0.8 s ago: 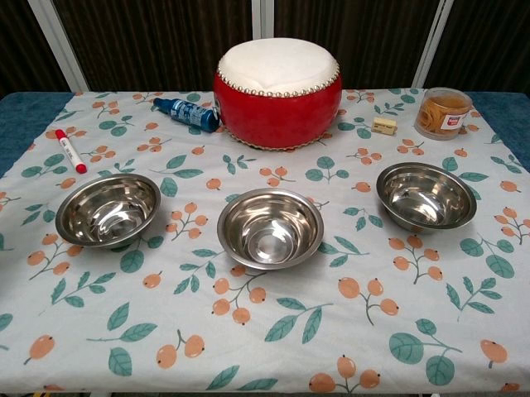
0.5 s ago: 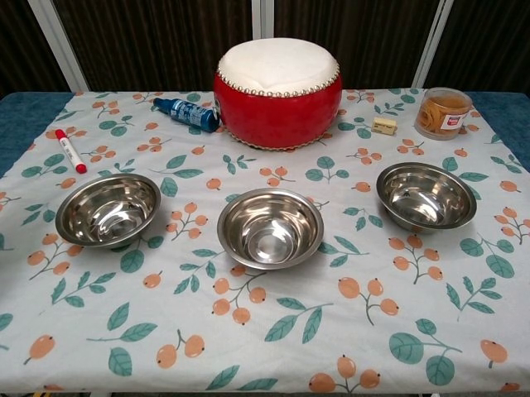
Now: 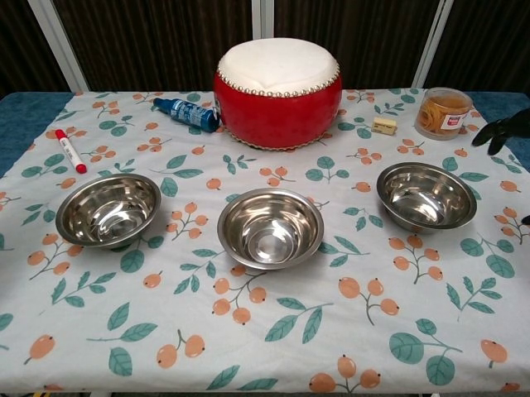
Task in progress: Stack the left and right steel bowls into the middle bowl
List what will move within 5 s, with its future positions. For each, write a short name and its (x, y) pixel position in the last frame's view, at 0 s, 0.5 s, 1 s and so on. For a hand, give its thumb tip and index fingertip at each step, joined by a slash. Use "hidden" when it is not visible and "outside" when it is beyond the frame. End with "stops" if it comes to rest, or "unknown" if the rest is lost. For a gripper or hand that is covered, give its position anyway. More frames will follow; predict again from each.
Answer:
steel bowl: (426, 198) (426, 198) (427, 191) (399, 177) (323, 168) (281, 202) (268, 220) stops
steel bowl: (108, 211) (108, 211) (108, 211) (108, 211) (108, 211) (108, 211) (108, 211) (108, 211) (108, 211) (113, 209) (138, 194)
left robot hand: outside outside outside outside outside outside outside (38, 255)/(95, 178) (87, 273)/(130, 228) (110, 255)/(119, 231) (127, 235)/(112, 219)
right robot hand: (523, 221)/(474, 144) (449, 251)/(409, 202) (435, 236)/(414, 204) (398, 220)/(389, 198) (326, 216)/(314, 191) (320, 229)/(281, 177) (389, 172)/(355, 80) (458, 101)/(489, 12) (486, 96)/(523, 17) (494, 98)/(528, 21) (503, 96)/(528, 21)

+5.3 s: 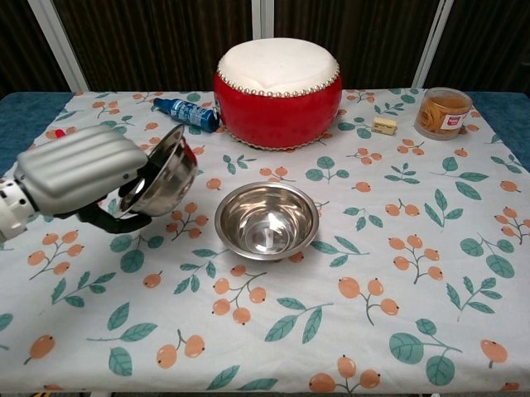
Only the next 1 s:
steel bowl: (160, 173) (271, 194) (267, 218)
left robot hand: (150, 218)/(134, 200) (248, 236)/(242, 216) (183, 207)/(246, 150)

